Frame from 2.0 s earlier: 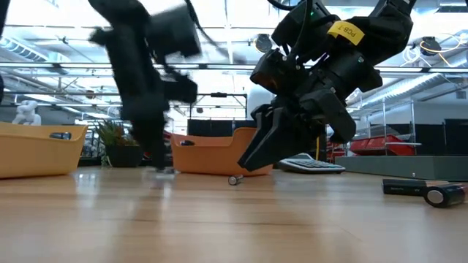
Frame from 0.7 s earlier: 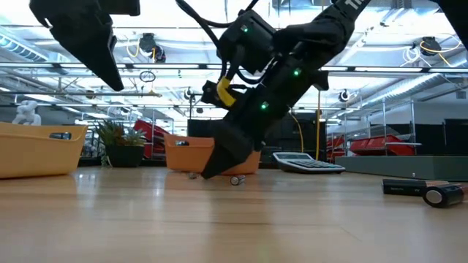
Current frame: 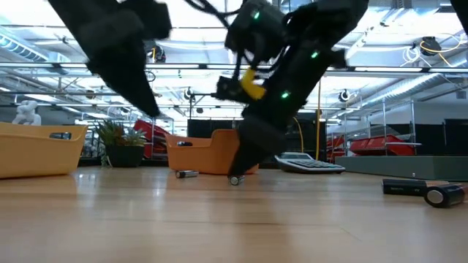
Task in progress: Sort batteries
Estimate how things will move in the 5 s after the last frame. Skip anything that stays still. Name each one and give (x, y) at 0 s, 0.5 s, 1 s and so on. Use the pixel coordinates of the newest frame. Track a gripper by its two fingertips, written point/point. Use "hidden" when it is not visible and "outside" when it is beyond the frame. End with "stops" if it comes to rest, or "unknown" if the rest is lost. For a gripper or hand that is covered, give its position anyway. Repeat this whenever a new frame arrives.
small black and silver battery: (187, 174) (189, 174) (156, 139) (122, 104) hidden hidden hidden hidden hidden hidden hidden
small black and silver battery: (237, 180) (235, 180) (235, 180) (235, 180) (236, 180) (236, 180) (235, 180) (235, 180) (229, 170) (213, 120) (203, 86)
robot's left gripper: (156, 114)/(157, 114) (186, 158)/(198, 160) (192, 188)/(200, 190) (164, 131)/(164, 131) (20, 104)/(18, 105) (77, 93)/(77, 86) (134, 129)/(135, 129) (129, 129)/(129, 129) (166, 104)/(161, 109) (196, 68)/(183, 82) (194, 70)/(178, 82)
robot's right gripper: (228, 175)/(230, 171) (258, 149)/(259, 145) (262, 138)/(263, 135) (253, 149)/(253, 147) (251, 171)/(250, 167) (261, 160)/(256, 155) (259, 157)/(248, 151) (243, 188)/(232, 183) (234, 182)/(234, 182) (201, 96)/(201, 96) (203, 73)/(203, 73)

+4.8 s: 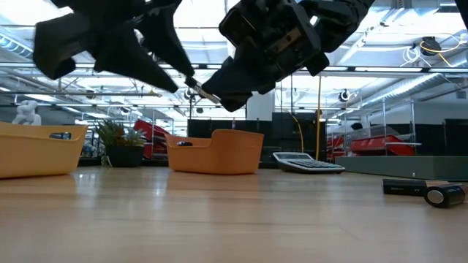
small black and silver battery: (203, 91) (202, 80) (192, 72) (159, 74) hidden hidden hidden hidden hidden hidden hidden
black and copper battery: (415, 188) (415, 188) (415, 188) (415, 188) (415, 188) (415, 188) (415, 188) (399, 187) (285, 131) hidden hidden
robot's left gripper: (193, 71)/(178, 85) (201, 61)/(192, 69) (201, 60)/(198, 62) (129, 60)/(125, 60) outside (60, 95)/(50, 104) (89, 100)/(84, 109) (108, 100)/(106, 106) (161, 69)/(160, 69) (164, 78)/(167, 83) (169, 88)/(172, 93)
robot's right gripper: (202, 86)/(202, 87) (201, 69)/(201, 69) (200, 63)/(199, 64) (238, 62)/(229, 74) (312, 121)/(301, 125) (370, 135)/(347, 140) (418, 186)/(388, 185) (393, 209)/(390, 208) (277, 134)/(276, 133) (220, 106)/(222, 106) (312, 119)/(286, 122)

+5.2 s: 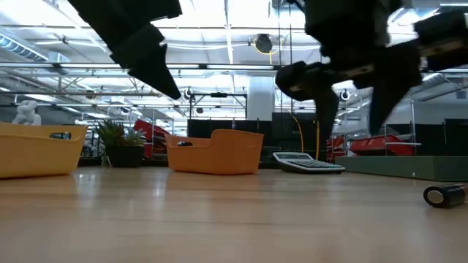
black and copper battery: (448, 195) (448, 195) (379, 188) (224, 121) hidden hidden hidden hidden hidden hidden hidden
robot's left gripper: (174, 91)/(179, 96) (175, 94)/(180, 99) (174, 93)/(179, 98) (162, 66)/(164, 70) (161, 60)/(164, 65) (148, 71)/(148, 71) (125, 65)/(125, 64) (120, 58)/(120, 58) (111, 62)/(111, 61) (104, 71)/(104, 70) (106, 70)/(106, 70)
robot's right gripper: (360, 131)/(321, 135) (467, 195)/(394, 190) (367, 205)/(362, 204) (220, 121)/(220, 121) (216, 110)/(216, 109) (232, 93)/(232, 98) (293, 85)/(294, 90) (325, 81)/(324, 86) (326, 84)/(325, 89) (327, 85)/(326, 90) (343, 60)/(341, 66)

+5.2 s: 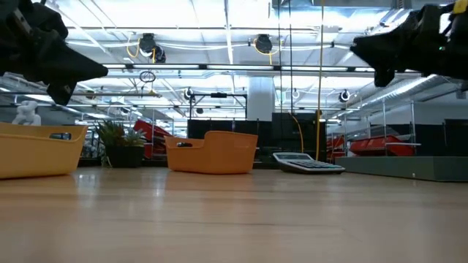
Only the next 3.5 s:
robot's right gripper: (352, 44)/(349, 50) (367, 35)/(363, 42) (360, 72)/(357, 76) stops

